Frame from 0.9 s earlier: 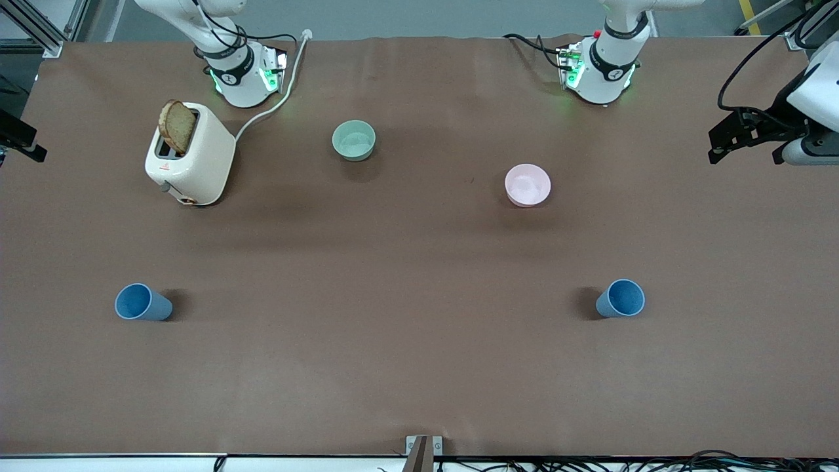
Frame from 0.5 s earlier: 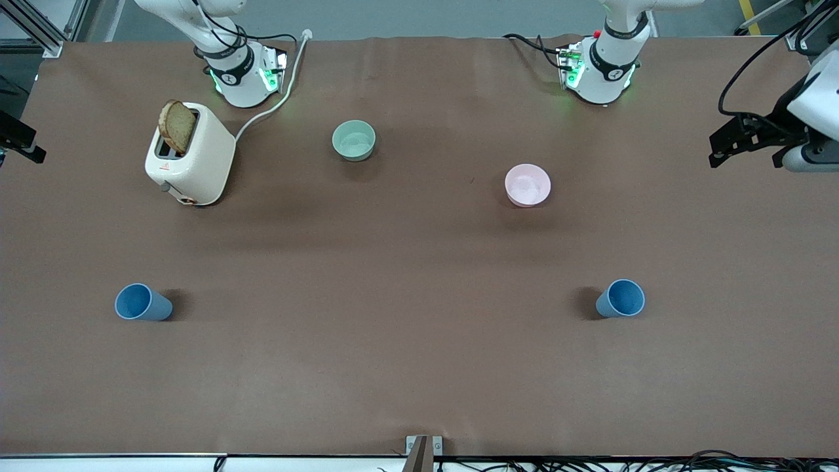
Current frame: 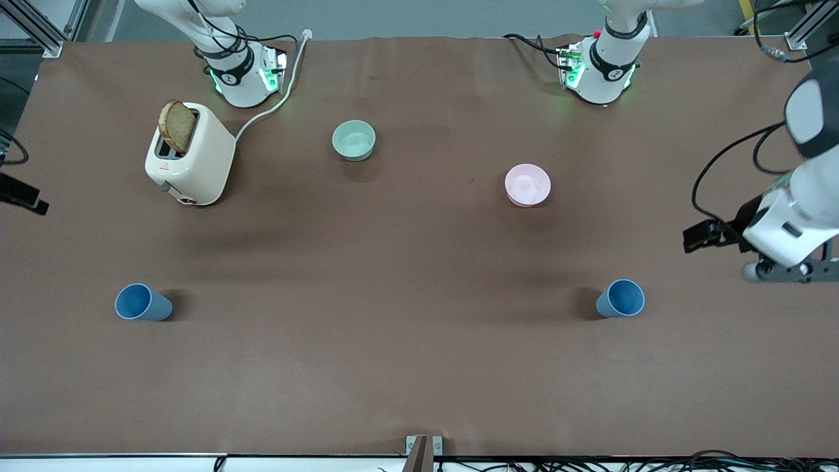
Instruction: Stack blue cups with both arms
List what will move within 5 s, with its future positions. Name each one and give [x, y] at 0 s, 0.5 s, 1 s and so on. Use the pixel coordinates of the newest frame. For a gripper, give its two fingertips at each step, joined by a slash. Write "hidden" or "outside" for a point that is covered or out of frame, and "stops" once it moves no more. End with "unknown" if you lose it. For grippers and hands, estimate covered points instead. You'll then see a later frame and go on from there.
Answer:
blue cup: [143, 303] [143, 303] [144, 303] [144, 303] [146, 303] [140, 296] [115, 271] [82, 234] [101, 217] [121, 200] [228, 208]
blue cup: [620, 299] [620, 299] [620, 300] [620, 301] [551, 282] [481, 262] [445, 250] stops
robot's left gripper: [688, 249]/[738, 248] [643, 297]/[685, 297] [625, 306]/[656, 306] [634, 303]/[638, 302] [578, 286]/[580, 286] [488, 254]/[490, 253] [451, 243]/[452, 242] [458, 267]/[484, 256] [596, 241]/[646, 226] [737, 192]/[802, 185] [765, 158]/[830, 156]
robot's right gripper: outside/[45, 211] [30, 274]/[74, 276] [78, 295]/[116, 296] [108, 304]/[133, 303] [121, 303]/[124, 303] [121, 296]/[123, 296] [95, 271]/[97, 271] [45, 228]/[48, 228] [22, 187]/[25, 187] [61, 185]/[64, 185] [197, 201]/[200, 201]

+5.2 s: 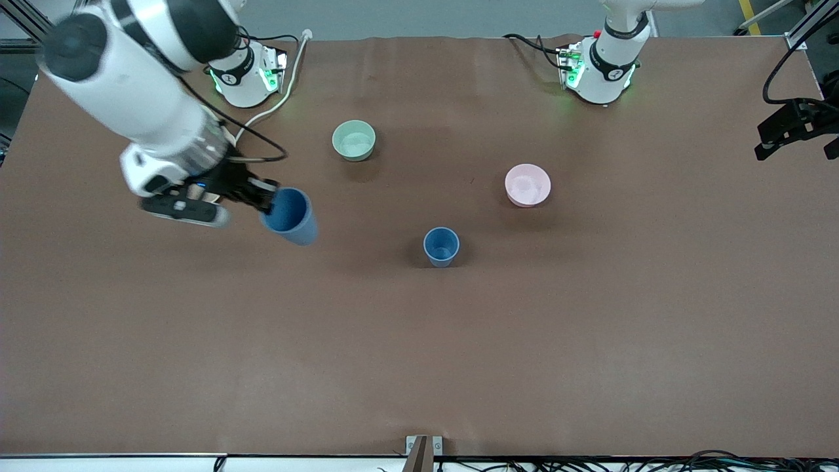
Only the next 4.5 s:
blue cup: [288, 216] [393, 227] [427, 227] [436, 229] [437, 236] [437, 244] stops
robot's left gripper: [761, 155]/[825, 154] [755, 155]/[819, 154] [754, 153]/[817, 153] [755, 153]/[818, 153] [712, 154]/[772, 158] [705, 156]/[763, 160] [717, 155]/[775, 154] [717, 154]/[776, 153] [720, 153]/[779, 152] [723, 151]/[783, 150]
robot's right gripper: [266, 209]/[268, 210] [375, 226]/[377, 226] [411, 226]/[413, 226] [417, 227]/[419, 227] [410, 229]/[422, 229] [369, 235]/[400, 237] [177, 233]/[219, 236] [51, 198]/[101, 203] outside/[42, 154] outside/[48, 146]

